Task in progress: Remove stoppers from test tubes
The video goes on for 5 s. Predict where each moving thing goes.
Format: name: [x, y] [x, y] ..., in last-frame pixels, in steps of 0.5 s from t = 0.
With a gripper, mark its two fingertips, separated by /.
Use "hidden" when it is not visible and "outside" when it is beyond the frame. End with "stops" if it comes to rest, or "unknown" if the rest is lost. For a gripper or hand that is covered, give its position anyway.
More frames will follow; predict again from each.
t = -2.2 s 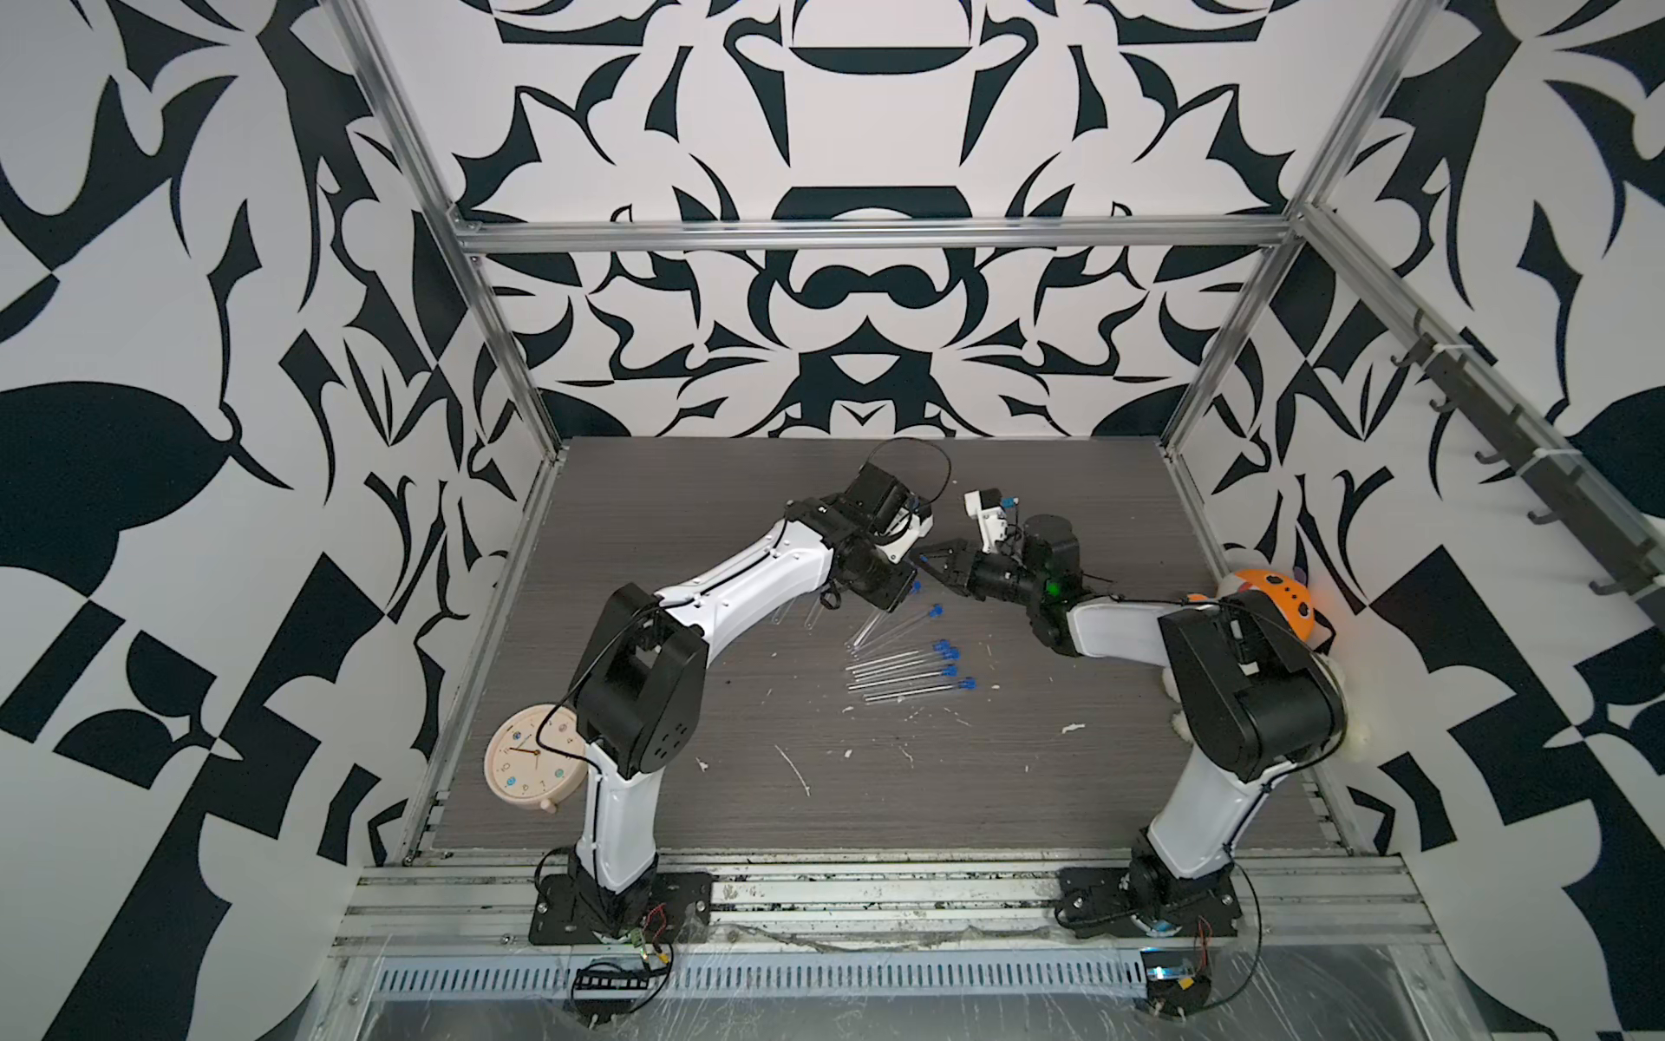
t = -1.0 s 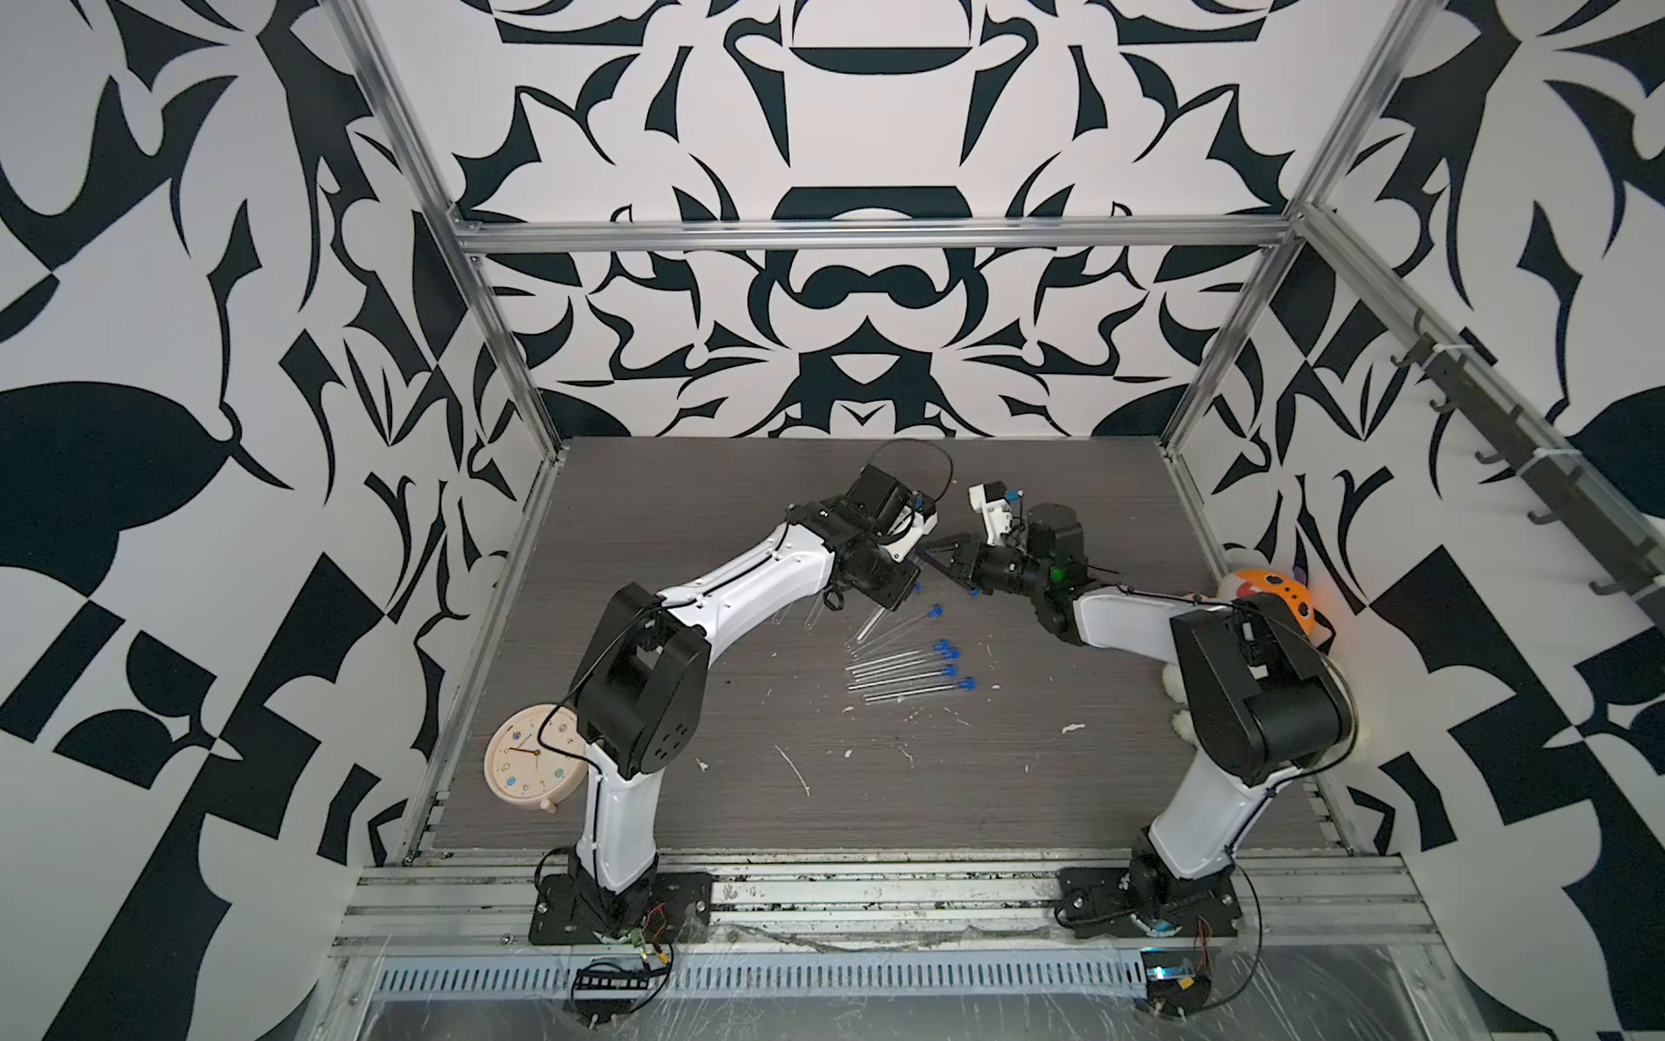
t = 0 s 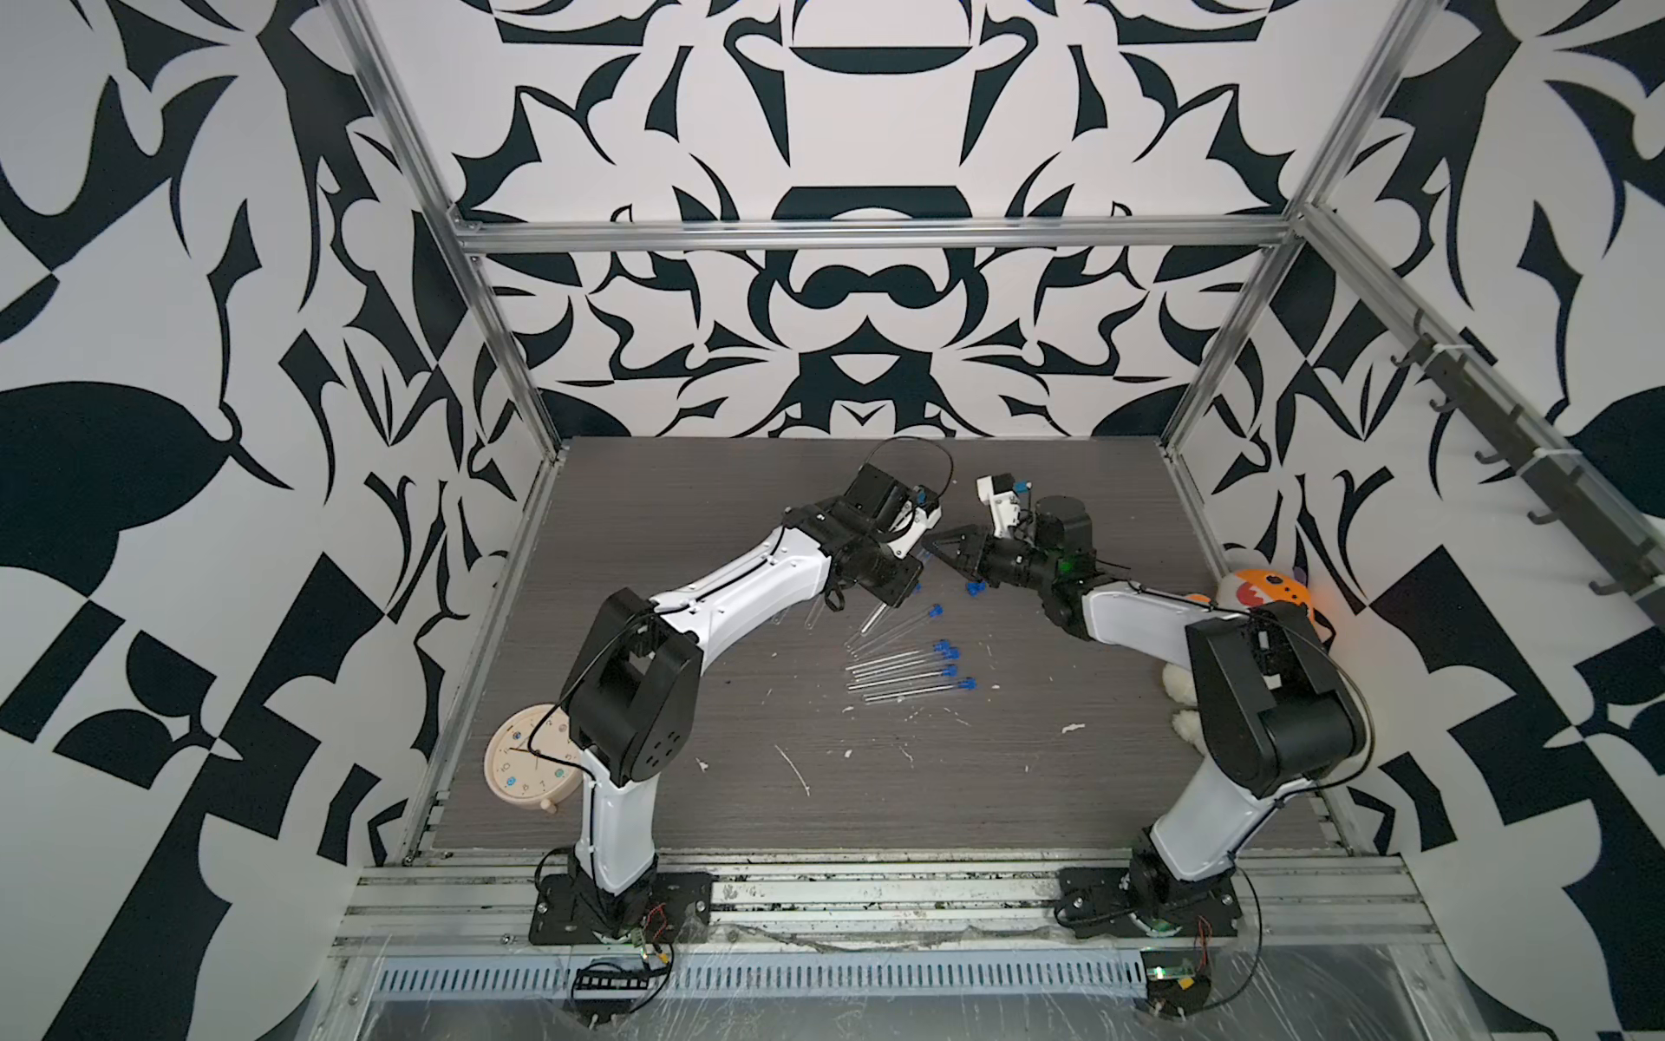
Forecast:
clear test tube: [890, 593] [874, 614] [860, 606] [843, 600] stops
blue stopper: [926, 544] hidden hidden hidden hidden hidden [992, 584] stops
left gripper: [890, 596]/[898, 601] [877, 609]/[884, 614] [867, 597]/[874, 602] [852, 586]/[860, 591] [846, 589]/[854, 594] [844, 589]/[856, 597] [850, 587]/[866, 597] [870, 587]/[886, 597] [883, 610]/[899, 620] stops
right gripper: [924, 539]/[926, 547] [944, 518]/[947, 526] [981, 538]/[984, 546] [995, 576]/[998, 584] [996, 584]/[999, 592] [1001, 577]/[1005, 589] [1003, 567]/[1009, 583] [995, 557]/[1006, 575] [980, 567]/[990, 586] stops

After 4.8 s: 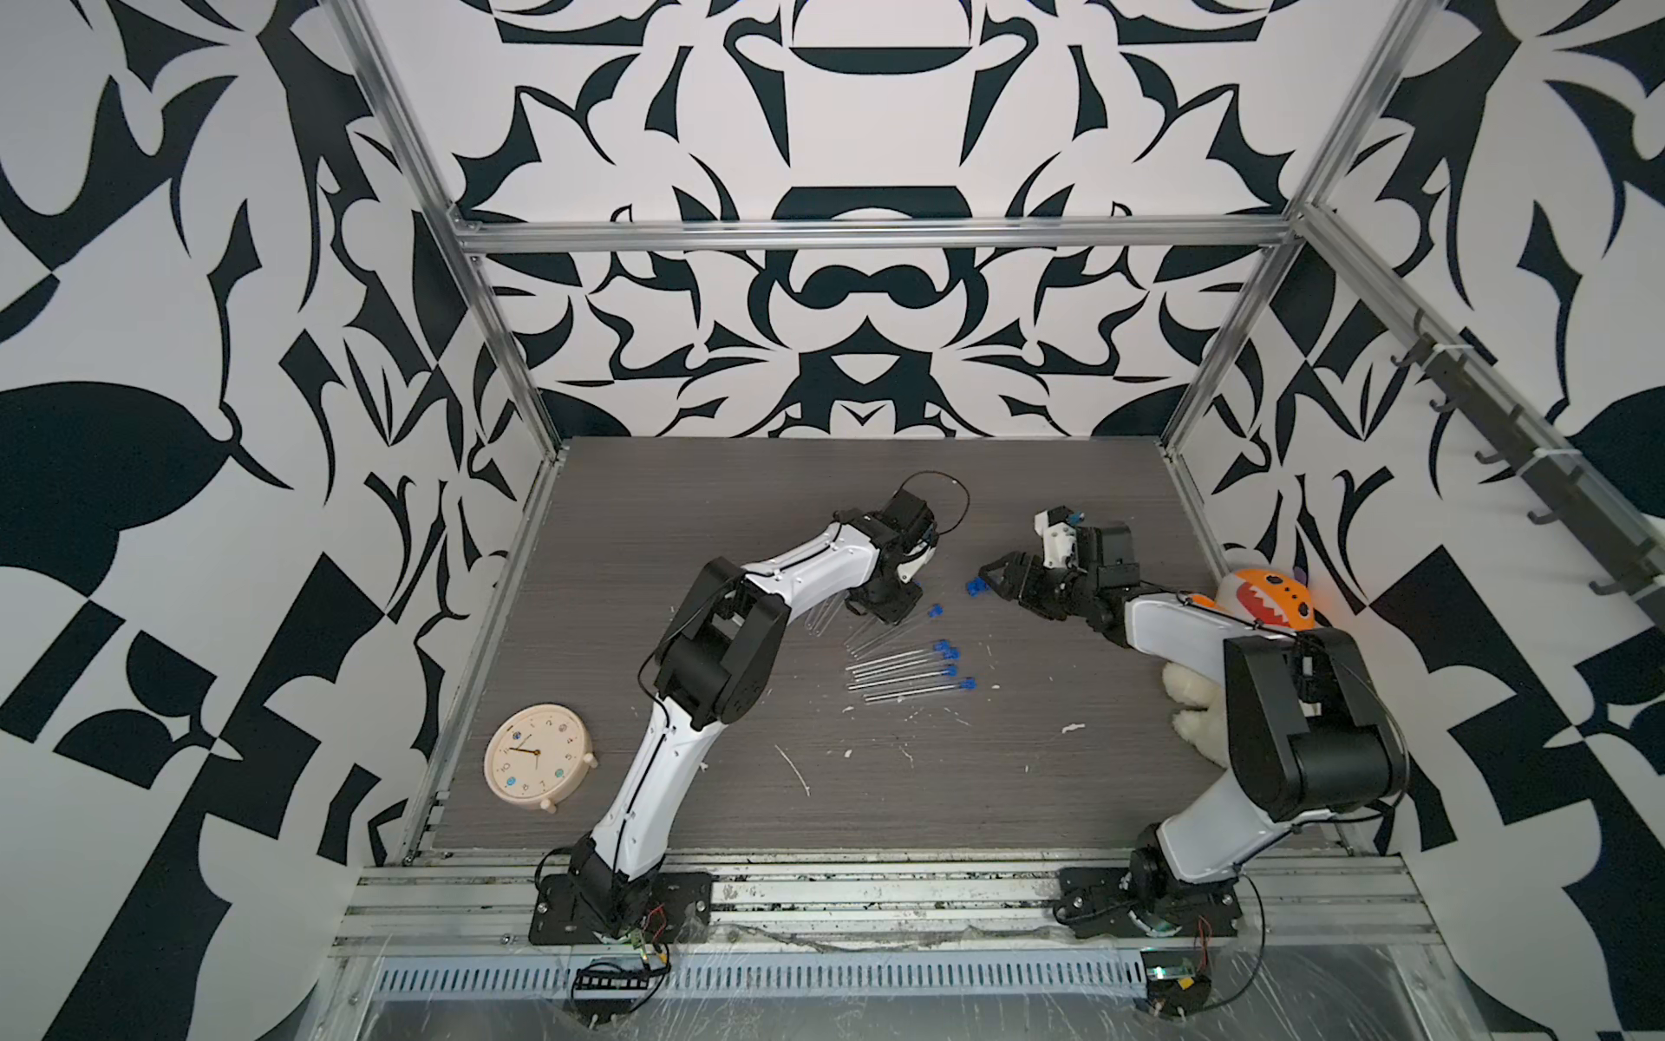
right gripper: [978, 570]/[989, 588] [981, 567]/[992, 585] [970, 563]/[982, 581] [938, 558]/[951, 576] [921, 551]/[931, 569] [921, 549]/[931, 568] [922, 553]/[928, 564] [924, 554]/[926, 562] stops

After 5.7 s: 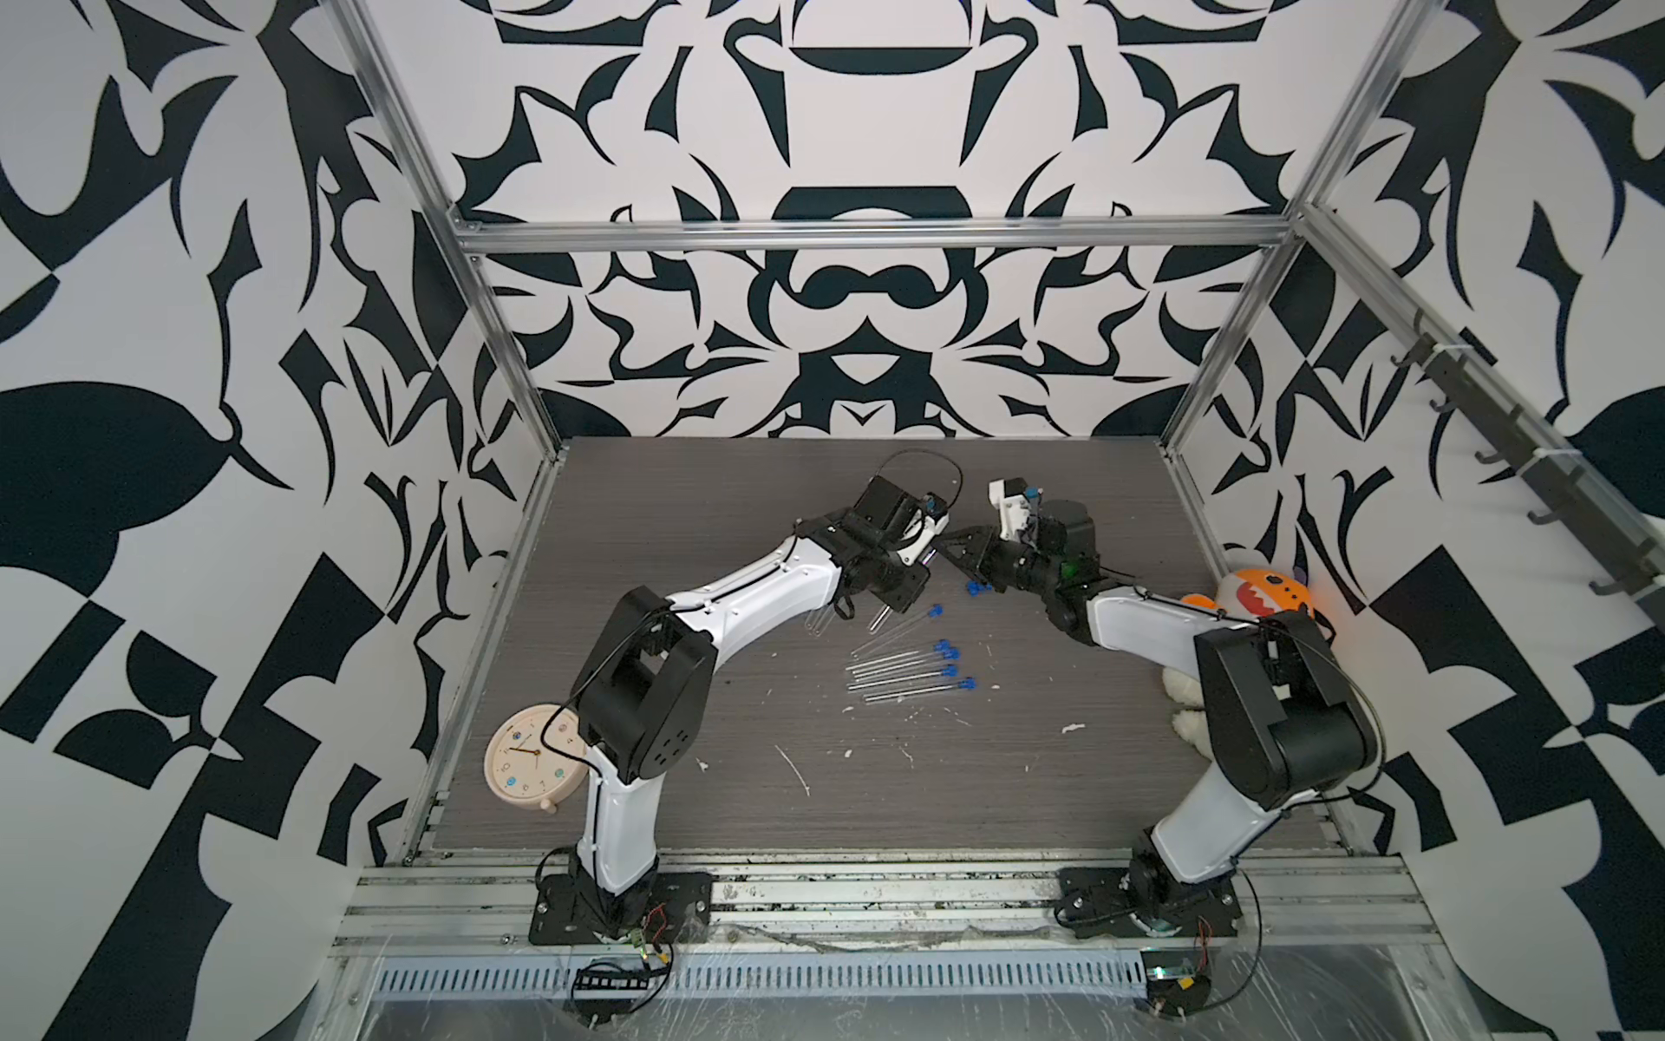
clear test tube: [900, 596] [877, 615] [867, 610] [854, 605] stops
blue stopper: [937, 544] hidden hidden hidden hidden [1002, 578] stops
left gripper: [898, 601]/[905, 606] [880, 617]/[888, 622] [872, 605]/[880, 610] [864, 594]/[872, 599] [857, 600]/[865, 605] [856, 601]/[868, 609] [879, 604]/[895, 615] [889, 623]/[905, 633] stops
right gripper: [934, 539]/[937, 547] [965, 520]/[968, 528] [999, 551]/[1002, 559] [1012, 579]/[1015, 586] [1004, 579]/[1007, 587] [1004, 571]/[1010, 583] [999, 567]/[1009, 584] [988, 588]/[998, 606] [995, 587]/[1006, 607] [1004, 583]/[1014, 604] [995, 574]/[1007, 595]

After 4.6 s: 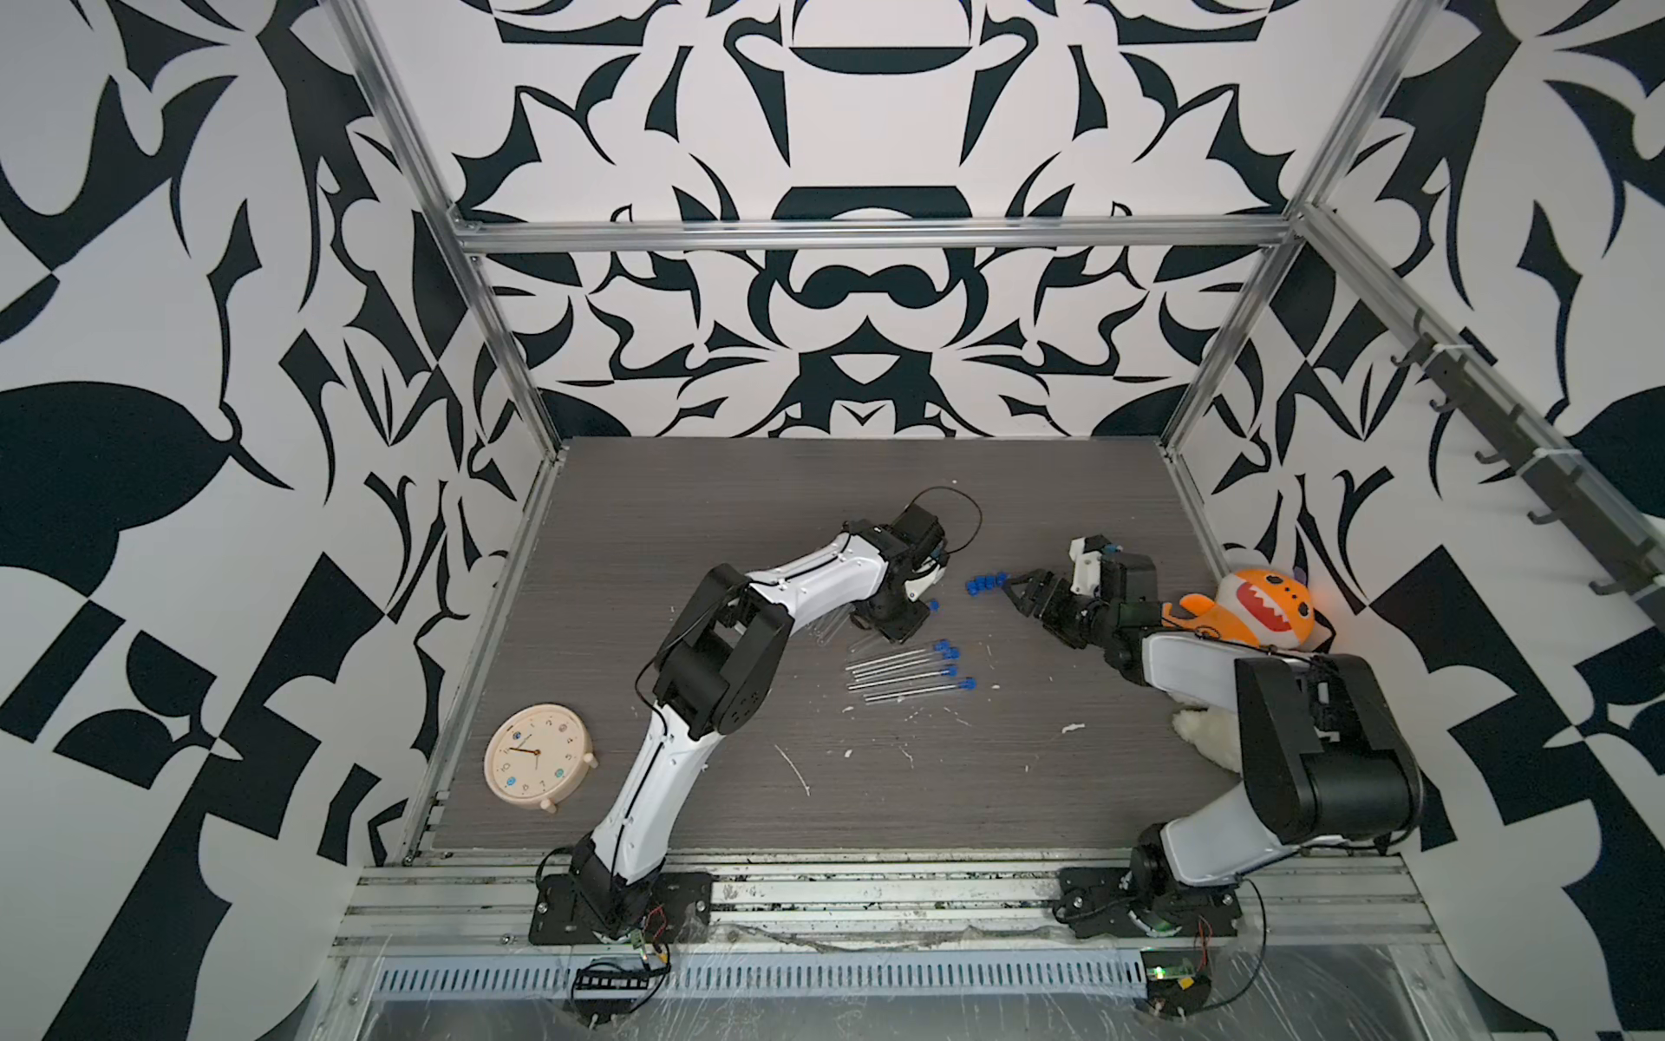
clear test tube: [895, 632] [897, 624] [909, 596] stops
blue stopper: [931, 604] [933, 591] [945, 558] stops
right gripper: [1004, 583]/[1015, 604] [994, 572]/[1006, 593] [961, 563]/[974, 581] [943, 552]/[953, 573] [947, 549]/[960, 568] [940, 549]/[952, 567] stops

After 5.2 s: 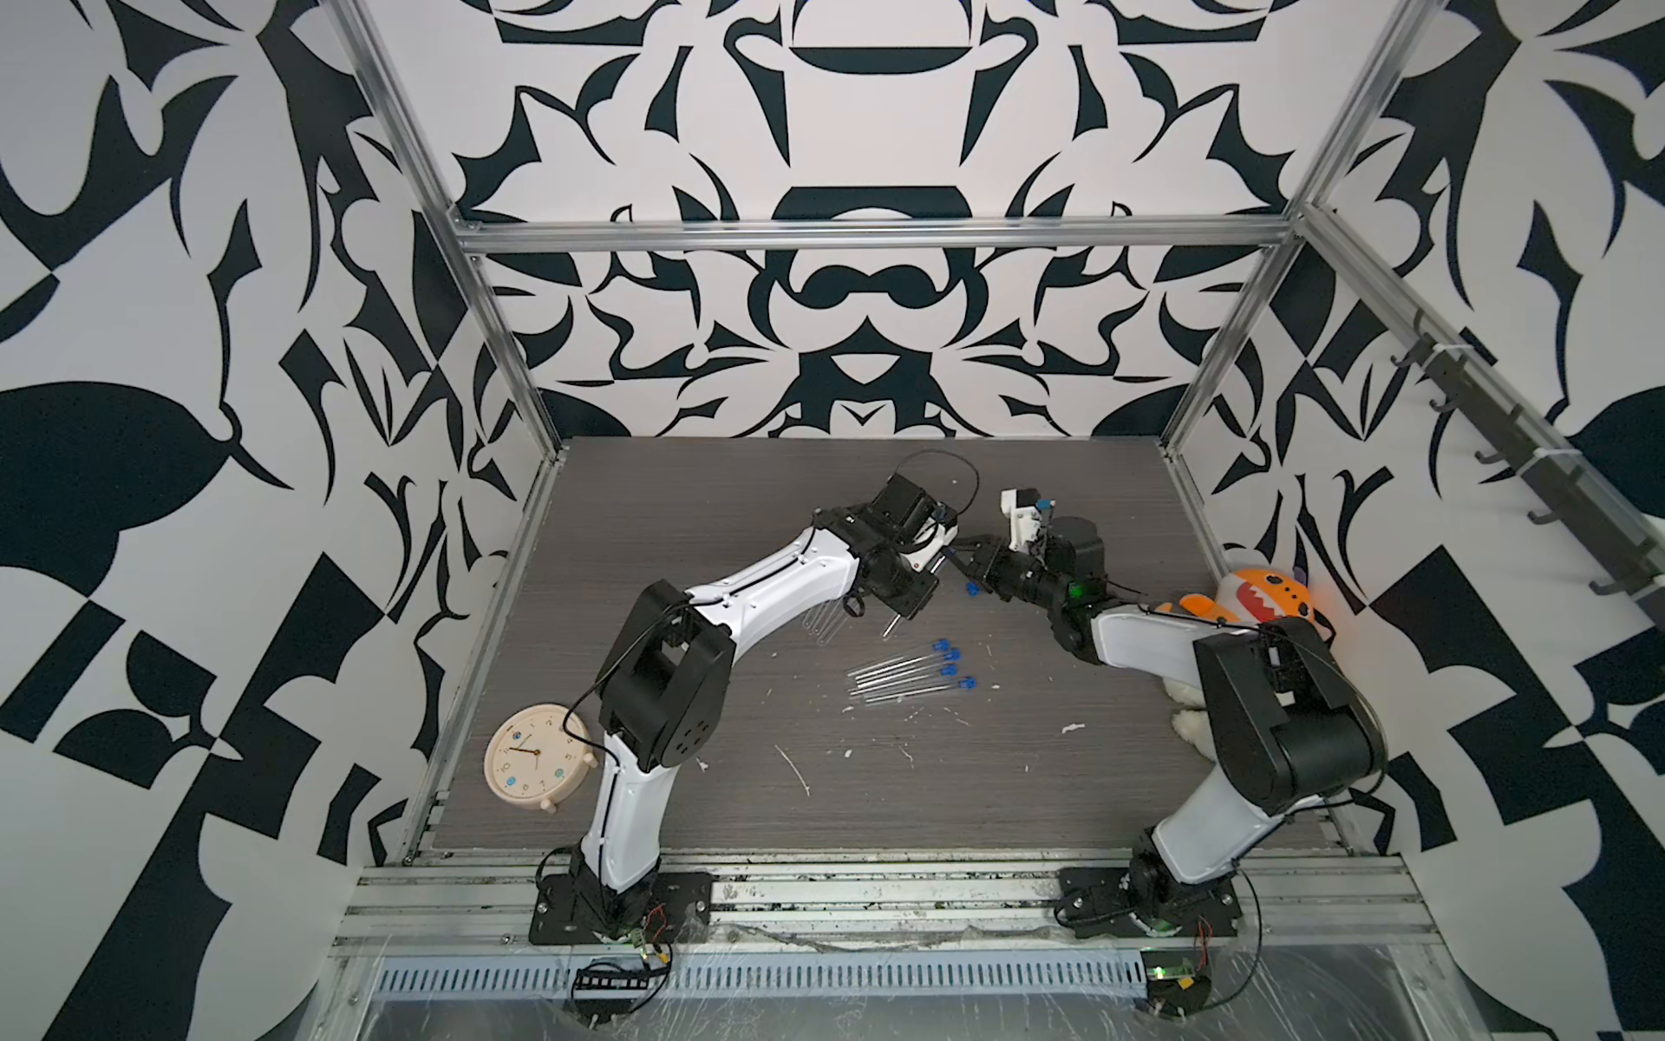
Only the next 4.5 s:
clear test tube: [911, 599] [913, 599] [913, 599] [913, 599] [899, 603] [882, 609] [874, 606] [868, 620] stops
blue stopper: [944, 549] [950, 549] [950, 549] [950, 549] hidden hidden hidden hidden hidden [1012, 570]
left gripper: [905, 606]/[913, 612] [908, 606]/[916, 612] [908, 606]/[916, 612] [908, 606]/[916, 612] [895, 610]/[902, 615] [879, 614]/[887, 619] [874, 606]/[882, 612] [871, 617]/[879, 623] stops
right gripper: [944, 547]/[947, 554] [947, 547]/[950, 554] [947, 547]/[950, 554] [947, 547]/[950, 554] [987, 547]/[989, 554] [1033, 547]/[1035, 554] [1020, 586]/[1022, 593] [1014, 577]/[1017, 585] stops

